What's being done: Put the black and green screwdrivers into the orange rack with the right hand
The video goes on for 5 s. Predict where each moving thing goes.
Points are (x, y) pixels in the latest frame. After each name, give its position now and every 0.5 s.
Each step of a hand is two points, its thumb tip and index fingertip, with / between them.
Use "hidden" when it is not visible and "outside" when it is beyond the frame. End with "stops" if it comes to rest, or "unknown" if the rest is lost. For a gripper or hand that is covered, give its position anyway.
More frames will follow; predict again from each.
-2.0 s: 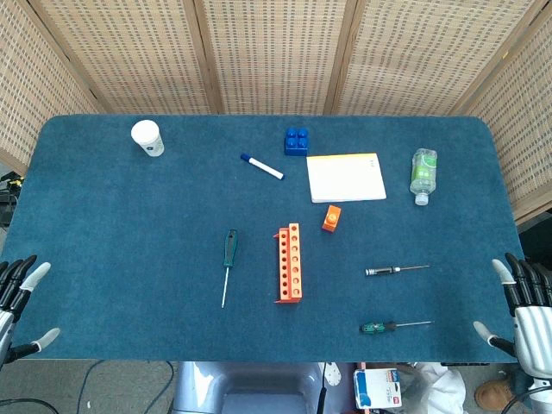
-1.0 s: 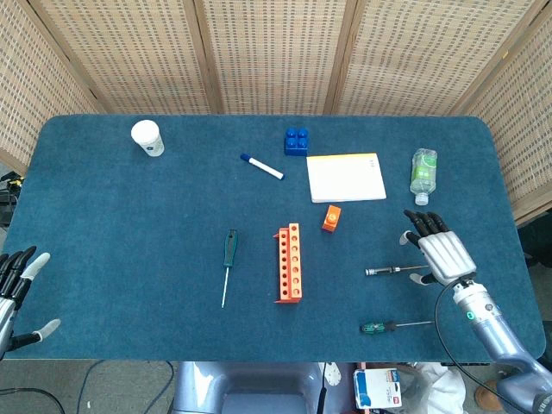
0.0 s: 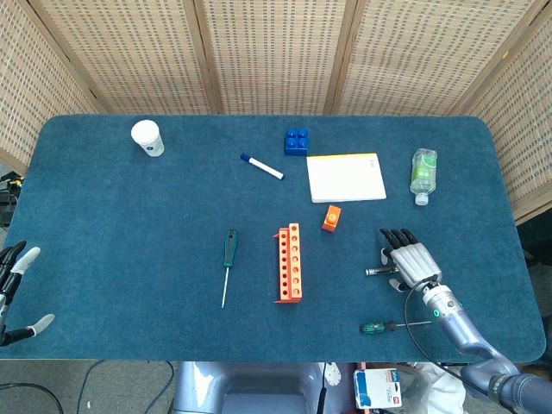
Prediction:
black and silver screwdriver: (394, 270) (394, 270) (394, 270) (392, 273) (385, 267) (363, 267) (322, 273) (303, 276) (297, 274) (294, 275) (292, 276)
left robot hand: (53, 316)/(39, 248) (55, 315)/(40, 248) (55, 314)/(41, 247) (54, 315)/(40, 248) (53, 317)/(38, 250) (53, 320)/(40, 252) (55, 318)/(41, 251) (59, 318)/(47, 251) stops
right robot hand: (391, 281)/(385, 262) (387, 280)/(381, 263) (385, 279)/(379, 265) (379, 279)/(379, 269) (373, 273)/(373, 263) (354, 273)/(358, 260) (314, 282)/(317, 269) (298, 284)/(299, 268) (291, 282)/(293, 267) (289, 283)/(291, 267) (286, 283)/(288, 267)

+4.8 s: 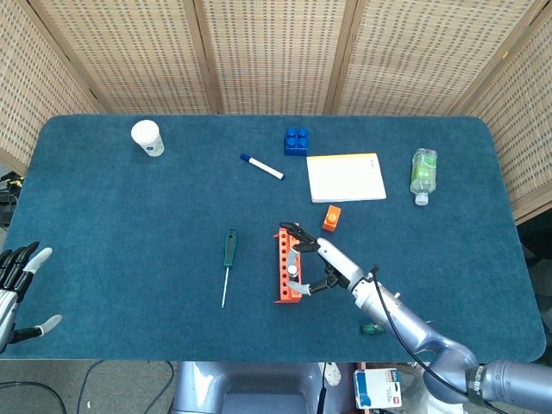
black and silver screwdriver: (293, 276) (291, 277) (291, 279) (295, 282) (298, 285) (298, 287) (299, 287) (302, 287) (307, 288) (303, 289) (302, 289)
right robot hand: (287, 283)/(289, 267) (285, 284)/(286, 268) (286, 286)/(286, 270) (290, 288)/(290, 273) (295, 291)/(296, 277) (294, 293)/(296, 280) (295, 293)/(296, 281) (299, 293)/(290, 276) (300, 286)/(284, 268) (302, 285)/(284, 248) (314, 298)/(295, 238)

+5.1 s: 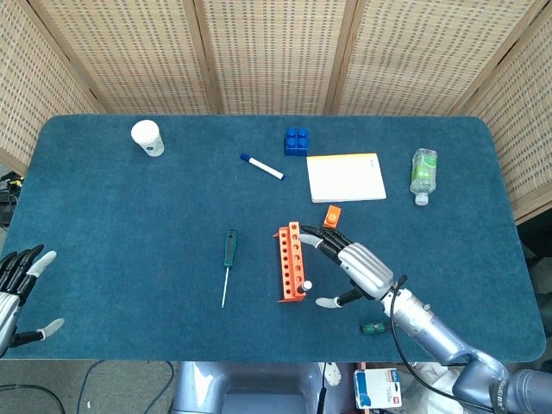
right robot hand: (317, 301)/(298, 237) (315, 290)/(300, 223) (303, 288)/(288, 222) (300, 287)/(285, 223) (304, 280)/(290, 212) (371, 301)/(354, 238) (407, 328)/(388, 280) (395, 337)/(380, 308) (386, 336)/(375, 313) (382, 336)/(374, 317) (378, 333)/(373, 320)

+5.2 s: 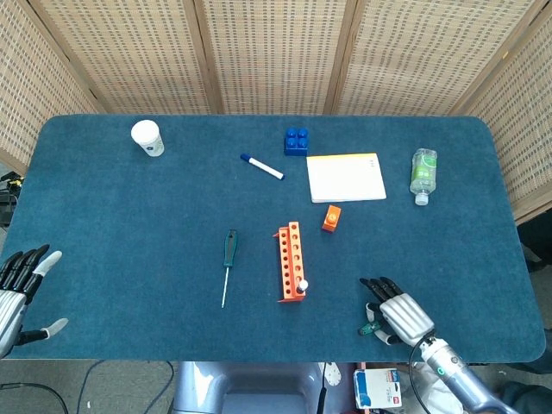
green and black screwdriver: (386, 323) (377, 283) (346, 232) (311, 221) (290, 235) (288, 238) (296, 236) (300, 236) (301, 241) (301, 248) (300, 253)
right robot hand: (376, 332)/(372, 321) (368, 288)/(367, 275) (338, 236)/(341, 219) (304, 225)/(305, 207) (284, 238)/(283, 222) (283, 242)/(282, 226) (293, 240)/(292, 223) (298, 240)/(297, 224) (299, 245)/(299, 229) (299, 253)/(298, 238) (297, 257)/(296, 244)

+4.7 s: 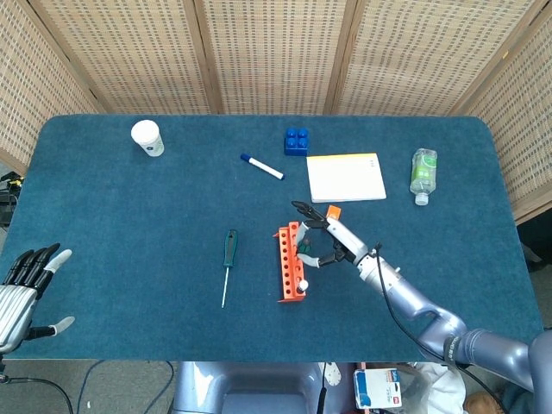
right robot hand: (298, 255)/(297, 241) (297, 259)/(296, 247) (298, 260)/(297, 250) (298, 259)/(298, 251) (300, 256)/(294, 249) (296, 254)/(287, 245) (285, 250)/(272, 238) (304, 246)/(285, 193) (353, 260)/(334, 198) (335, 254)/(318, 193) (321, 251)/(305, 190)

